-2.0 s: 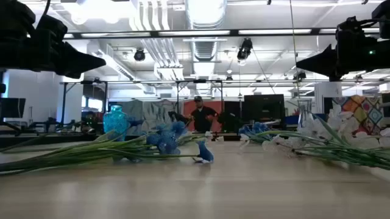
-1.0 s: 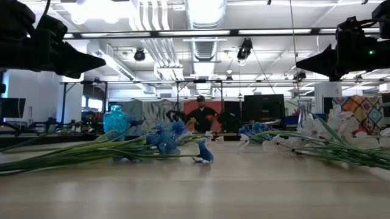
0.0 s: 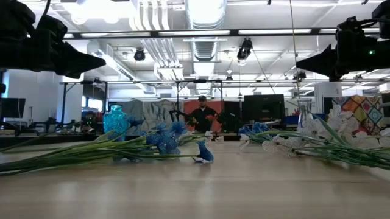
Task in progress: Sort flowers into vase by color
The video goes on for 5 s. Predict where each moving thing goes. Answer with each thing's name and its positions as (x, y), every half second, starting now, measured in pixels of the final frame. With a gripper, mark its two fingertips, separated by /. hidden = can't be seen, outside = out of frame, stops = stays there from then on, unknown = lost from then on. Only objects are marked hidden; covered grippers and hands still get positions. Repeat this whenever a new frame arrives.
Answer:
black tulip: (82, 141) (82, 141) (82, 141) (82, 141) (82, 141) (82, 141) (82, 141) (82, 141) (84, 139) (94, 131) (116, 110)
robot's left gripper: (105, 64)/(105, 64) (105, 64)/(105, 64) (107, 66)/(107, 66) (107, 59)/(107, 59) (105, 40)/(105, 40) (103, 79)/(103, 79) (98, 102)/(99, 102) (91, 120)/(98, 121) (99, 131)/(106, 131) (98, 145)/(103, 145) (137, 100)/(137, 99)

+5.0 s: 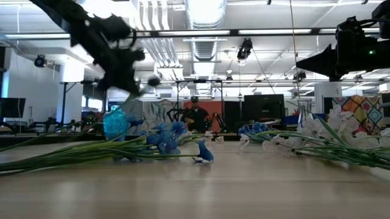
black tulip: (121, 105) (131, 38) (128, 53) (125, 65) (121, 75) (116, 83) (109, 83) (107, 82) stops
robot's left gripper: (140, 93)/(140, 93) (136, 24)/(136, 24) (131, 38)/(131, 38) (128, 54)/(128, 54) (121, 67)/(123, 66) (114, 77)/(119, 78) (103, 74)/(110, 75) (102, 69)/(108, 69) (101, 61)/(107, 60) (101, 39)/(106, 37) (114, 12)/(114, 11)
robot's right gripper: (298, 69)/(298, 69) (298, 69)/(298, 69) (298, 69)/(298, 69) (298, 69)/(298, 69) (297, 64)/(297, 64) (297, 65)/(297, 65) (297, 65)/(297, 65) (297, 65)/(297, 65) (297, 65)/(297, 65) (297, 65)/(297, 65) (297, 59)/(297, 59)

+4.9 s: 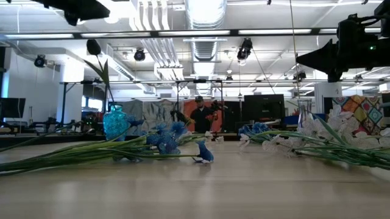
cream tulip: hidden hidden hidden hidden hidden hidden (300, 87) (305, 52) (300, 38) (298, 50) (298, 62)
robot's left gripper: (110, 16)/(111, 13) (118, 13)/(118, 13) (109, 36)/(109, 36) (111, 48)/(111, 48) (112, 52)/(112, 52) (113, 50)/(113, 50) (116, 50)/(116, 50) (119, 51)/(119, 51) (121, 52)/(121, 52) stops
robot's right gripper: (297, 62)/(297, 62) (295, 61)/(295, 61) (295, 83)/(295, 83) (313, 115)/(320, 116) (313, 135)/(321, 134) (306, 142)/(309, 142) (289, 101)/(289, 102) (302, 36)/(302, 36) (297, 25)/(297, 25) (296, 36)/(296, 36) (297, 44)/(297, 44)

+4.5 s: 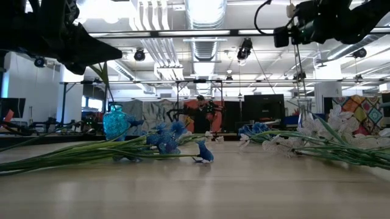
cream tulip: (298, 50) (298, 62) (298, 74) (299, 84) (302, 82) (300, 81) stops
robot's left gripper: (122, 54)/(122, 54) (122, 54)/(122, 54) (122, 54)/(122, 54) (122, 54)/(122, 54) (122, 54)/(122, 54) (122, 54)/(122, 54) (122, 55)/(122, 55) (122, 60)/(122, 60) (122, 62)/(122, 62) (123, 59)/(123, 59) (123, 57)/(123, 57)
robot's right gripper: (296, 36)/(296, 36) (297, 44)/(297, 44) (296, 58)/(296, 58) (293, 71)/(299, 69) (298, 72)/(307, 69) (292, 66)/(302, 64) (298, 60)/(306, 59) (306, 65)/(311, 65) (302, 62)/(302, 62) (306, 64)/(306, 64) outside

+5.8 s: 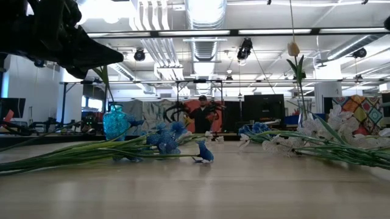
black tulip: hidden hidden hidden (381, 79) (266, 34) (194, 38) (178, 44) (169, 46) (163, 42) (150, 33) (118, 35)
bunch of white blossoms with green stems: (336, 139) (336, 139) (336, 139) (319, 142) stops
robot's left gripper: (123, 58)/(123, 58) (123, 57)/(123, 57) (122, 58)/(122, 58) (121, 48)/(121, 48) (122, 21)/(122, 21) (144, 22)/(144, 22) (170, 25)/(169, 21) (177, 27)/(176, 22) (173, 22)/(173, 22) (161, 10)/(161, 10) (123, 29)/(123, 29)
robot's right gripper: outside outside outside outside (256, 28)/(256, 28) (189, 30)/(189, 30) (179, 39)/(179, 39) (169, 40)/(169, 40) (166, 39)/(167, 39) (170, 37)/(175, 40) (177, 48)/(177, 48)

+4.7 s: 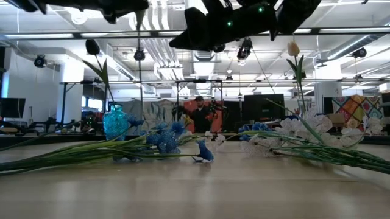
black tulip: (139, 29) (103, 38) (95, 47) (95, 56) (93, 58) (93, 60) (113, 46) (136, 46) (134, 52) (128, 58) (126, 64)
robot's left gripper: (148, 6)/(148, 6) (110, 33)/(110, 33) (101, 42)/(101, 42) (104, 51)/(104, 51) (102, 54)/(102, 54) (103, 53)/(103, 53) (124, 38)/(124, 38) (148, 33)/(148, 33) (141, 37)/(141, 37) (136, 51)/(136, 51) (135, 62)/(135, 62)
robot's right gripper: (174, 45)/(178, 46) (177, 48)/(177, 48) (177, 49)/(177, 49) (177, 50)/(177, 50) (177, 50)/(177, 50) (177, 50)/(177, 50) (177, 51)/(177, 52) stops

